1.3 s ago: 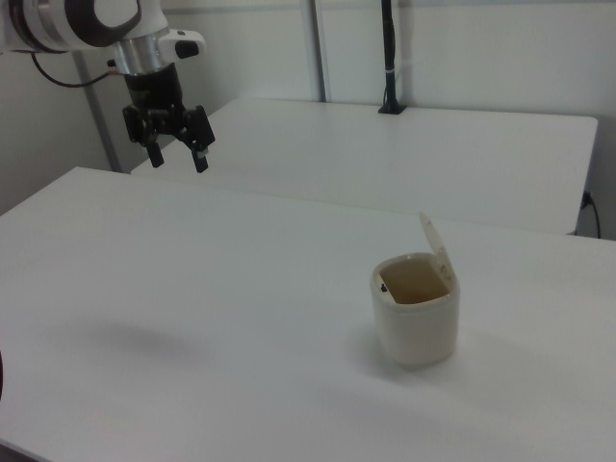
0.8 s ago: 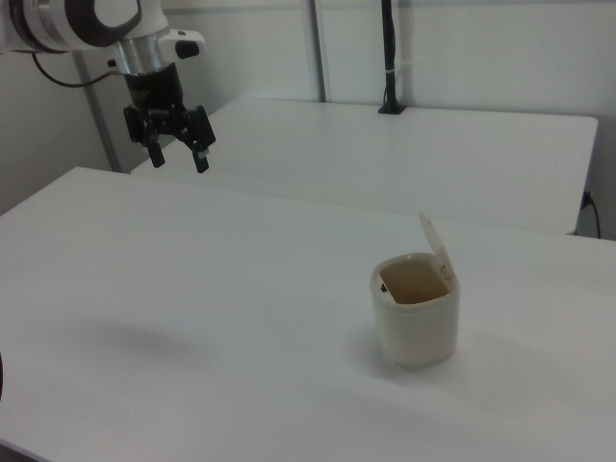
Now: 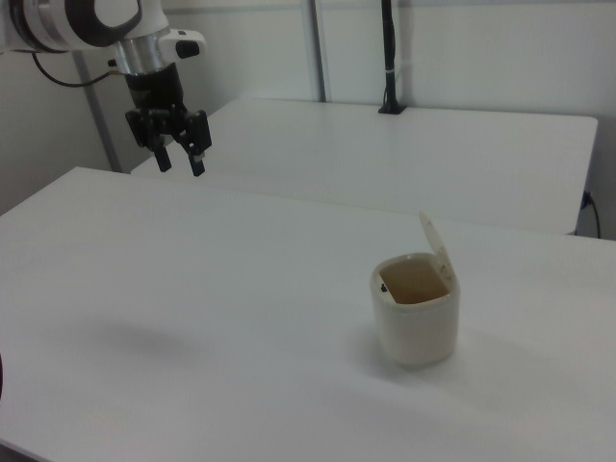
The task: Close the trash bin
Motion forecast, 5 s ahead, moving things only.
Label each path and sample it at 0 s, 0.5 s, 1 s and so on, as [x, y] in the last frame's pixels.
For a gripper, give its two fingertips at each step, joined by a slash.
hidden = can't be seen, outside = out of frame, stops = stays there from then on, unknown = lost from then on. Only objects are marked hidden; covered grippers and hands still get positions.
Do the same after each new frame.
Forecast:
cream trash bin lid: [437, 249] [437, 249] [437, 249] [437, 249] [437, 249] [437, 249] [437, 249] [429, 259] [419, 271] [416, 275] [416, 277]
gripper: [200, 174]/[167, 170] [185, 176]/[184, 176] [203, 179]/[203, 179] [294, 170]/[294, 170] [395, 169]/[394, 168] [444, 195]/[444, 195] [446, 216]/[445, 216] [433, 230]/[433, 230] [399, 251]/[399, 251] [385, 274]/[384, 274] [385, 270]/[384, 269]

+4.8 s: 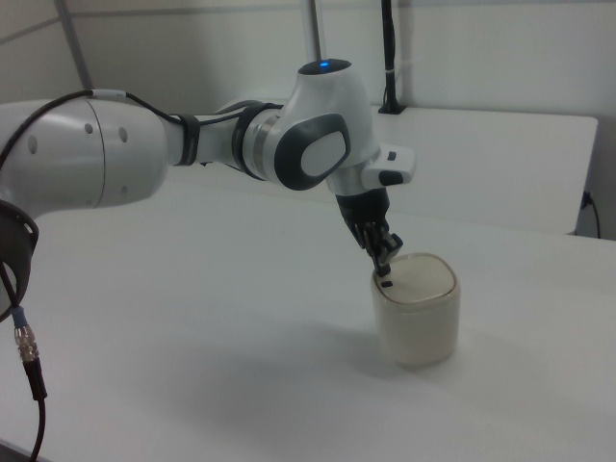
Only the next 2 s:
gripper: [385, 274]/[385, 273] [353, 242]/[353, 242] [242, 195]/[241, 195] [207, 183]/[194, 181] [208, 177]/[171, 171]

